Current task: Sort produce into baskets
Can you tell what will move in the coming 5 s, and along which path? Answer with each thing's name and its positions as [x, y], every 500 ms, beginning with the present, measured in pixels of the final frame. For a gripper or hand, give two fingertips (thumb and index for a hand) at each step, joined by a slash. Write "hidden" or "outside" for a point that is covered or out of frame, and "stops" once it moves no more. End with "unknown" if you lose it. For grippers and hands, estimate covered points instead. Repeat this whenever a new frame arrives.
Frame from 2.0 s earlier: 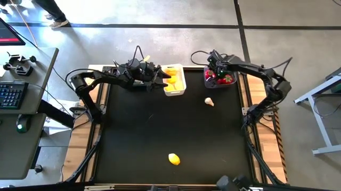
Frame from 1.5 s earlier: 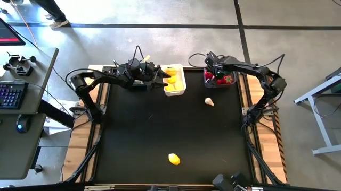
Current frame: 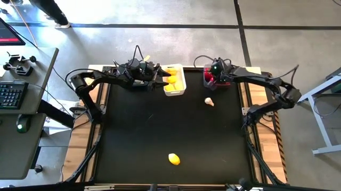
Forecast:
yellow lemon: [174, 159] [174, 159] [174, 159] [174, 159] [174, 159] [174, 159] [174, 159] [174, 159] [174, 159] [175, 156] [176, 132]
robot's left gripper: [171, 75]/[169, 83] [174, 86]/[170, 93] [175, 102]/[175, 103] [173, 120]/[173, 120] [166, 142]/[166, 143] [168, 150]/[165, 155] [175, 151]/[170, 159] [176, 153]/[170, 161] [176, 153]/[170, 162] [175, 156]/[171, 161] [177, 134]/[175, 138]
robot's right gripper: [217, 77]/[217, 77] [206, 75]/[206, 75] [196, 85]/[196, 85] [196, 92]/[196, 92] [196, 93]/[196, 93] stops

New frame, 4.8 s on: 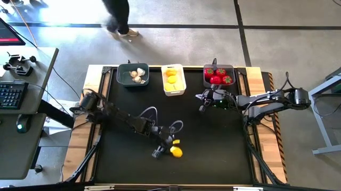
yellow lemon: [176, 152] [176, 101] [173, 75] [174, 79] [176, 80] [179, 79] stops
hand on the left: outside outside [150, 189]/[150, 185] [158, 185]/[158, 179] [155, 187]/[157, 178] [149, 187]/[155, 179] [150, 188]/[155, 181] outside outside outside outside
robot's left gripper: [176, 149]/[174, 153] [174, 101]/[175, 104] [170, 74]/[171, 77] [174, 77]/[174, 81] [173, 76]/[173, 84] [172, 75]/[173, 81] [177, 78]/[177, 80] [177, 77]/[177, 77] [169, 77]/[169, 77] [162, 84]/[162, 84] [162, 85]/[162, 85]
robot's right gripper: [196, 95]/[196, 95] [196, 95]/[196, 95] [196, 95]/[196, 95] [197, 95]/[197, 95] [195, 92]/[195, 92] [194, 90]/[194, 90] [194, 89]/[194, 89] [197, 90]/[197, 90] [205, 103]/[209, 98] [211, 107]/[215, 102] [210, 104]/[213, 102]

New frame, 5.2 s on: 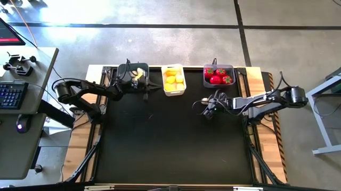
white garlic bulb: [206, 101] [199, 99] [193, 96] [188, 95] [186, 96] [183, 97] [183, 98] [183, 100] [179, 98] [174, 93] [168, 88]
robot's left gripper: [162, 86]/[162, 86] [168, 96]/[168, 97] [175, 99]/[174, 104] [180, 97]/[179, 108] [183, 93]/[183, 104] [183, 95]/[183, 104] [183, 97]/[183, 103] [182, 95]/[182, 105] [185, 98]/[185, 107] [186, 99]/[186, 104] [178, 90]/[178, 95]
robot's right gripper: [208, 104]/[209, 104] [194, 100]/[195, 100] [190, 98]/[190, 98] [189, 98]/[189, 98] [185, 99]/[185, 99] [184, 99]/[184, 99] [184, 100]/[184, 100] [184, 102]/[184, 102] [183, 104]/[184, 103] [184, 103]/[184, 102] [184, 97]/[188, 90]

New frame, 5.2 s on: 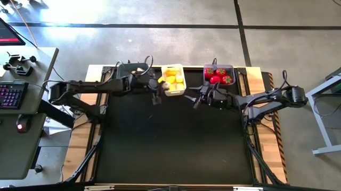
white garlic bulb: [166, 85] [143, 75] [133, 76] [130, 79] hidden hidden [129, 80] stops
robot's left gripper: [169, 83]/[170, 87] [134, 71]/[137, 73] [128, 72]/[131, 74] [124, 71]/[130, 75] [136, 71]/[139, 74] [157, 77]/[158, 77] [160, 86]/[160, 86] [159, 84]/[159, 84] [152, 87]/[152, 87] [140, 89]/[140, 89] [134, 94]/[134, 94]
robot's right gripper: [185, 95]/[189, 88] [186, 95]/[190, 89] [186, 95]/[190, 89] [186, 95]/[190, 88] [187, 97]/[190, 90] [188, 101]/[188, 101] [197, 99]/[197, 99] [209, 99]/[209, 99] [215, 98]/[215, 98] stops

